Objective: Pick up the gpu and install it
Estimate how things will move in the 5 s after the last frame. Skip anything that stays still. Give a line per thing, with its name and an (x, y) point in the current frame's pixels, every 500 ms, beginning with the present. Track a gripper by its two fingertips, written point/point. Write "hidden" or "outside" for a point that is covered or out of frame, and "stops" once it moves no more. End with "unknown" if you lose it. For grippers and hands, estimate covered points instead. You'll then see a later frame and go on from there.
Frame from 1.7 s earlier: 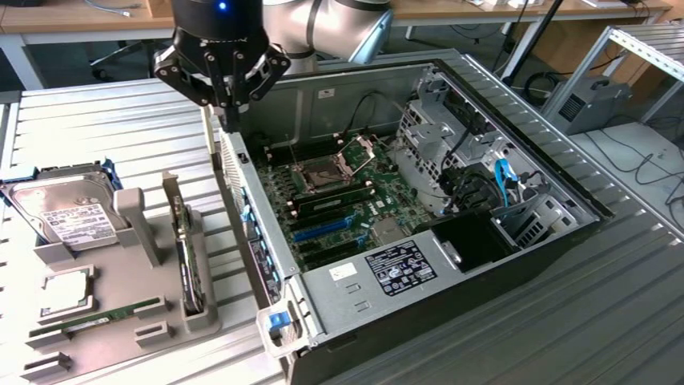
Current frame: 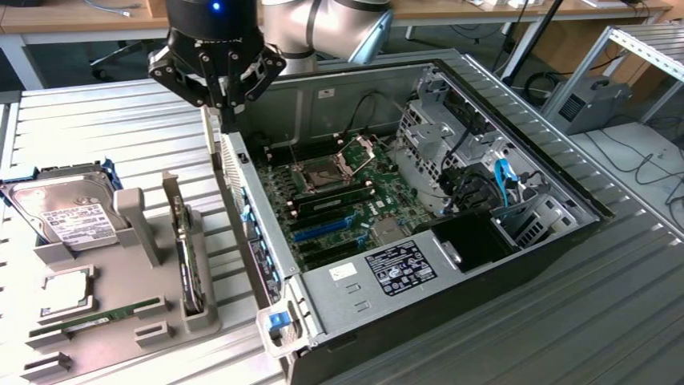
gripper: (230, 128)/(229, 128) (229, 128)/(228, 128) (228, 128)/(227, 128) (226, 129)/(226, 129) (225, 129)/(225, 129) (223, 129)/(223, 129) (221, 130)/(220, 130) (217, 130)/(217, 130) (215, 131)/(214, 131) (202, 134)/(202, 134) (194, 143)/(193, 143)

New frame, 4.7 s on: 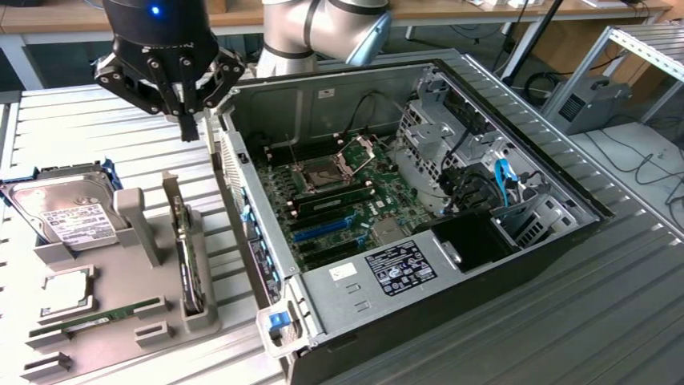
gripper: (192, 136)/(191, 136) (196, 150)/(195, 150) (200, 164)/(199, 164) (201, 167)/(200, 167) (201, 169)/(201, 169) (201, 170)/(201, 170) (202, 171)/(201, 172) stops

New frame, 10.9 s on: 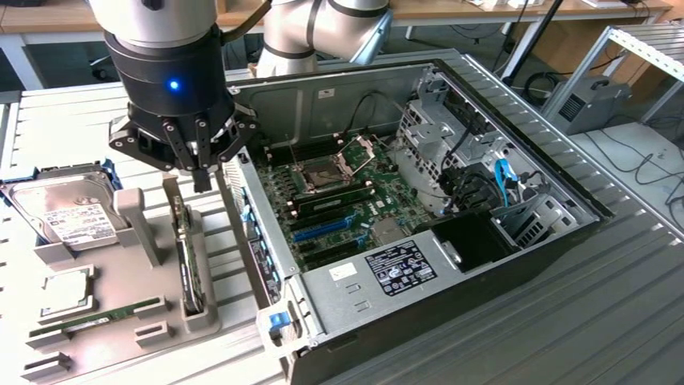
gripper: (205, 186)/(205, 186) (206, 187)/(205, 188) (206, 188)/(205, 188) (206, 190)/(206, 190) (207, 192)/(206, 192) (207, 195)/(207, 195) (208, 197)/(207, 197) (208, 200)/(207, 200) (208, 203)/(207, 204) (207, 208)/(207, 208) (207, 212)/(207, 212)

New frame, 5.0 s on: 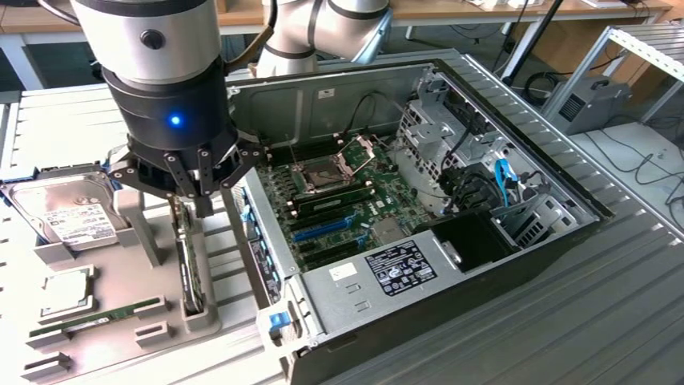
gripper: (207, 212)/(207, 212) (207, 216)/(207, 216) (207, 221)/(207, 221) (207, 223)/(207, 223) (207, 223)/(206, 223) (207, 223)/(206, 223) (217, 221)/(197, 225) (220, 220)/(193, 226) (221, 219)/(192, 226) (222, 219)/(187, 227) (219, 221)/(184, 229)

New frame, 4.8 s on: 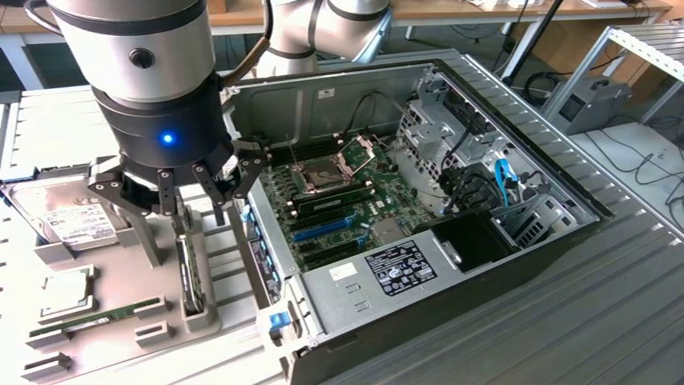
gripper: (220, 220)/(185, 228) (218, 222)/(183, 229) (216, 223)/(182, 230) (215, 224)/(180, 231) (213, 225)/(179, 232) (211, 226)/(176, 234) (210, 226)/(175, 234) stops

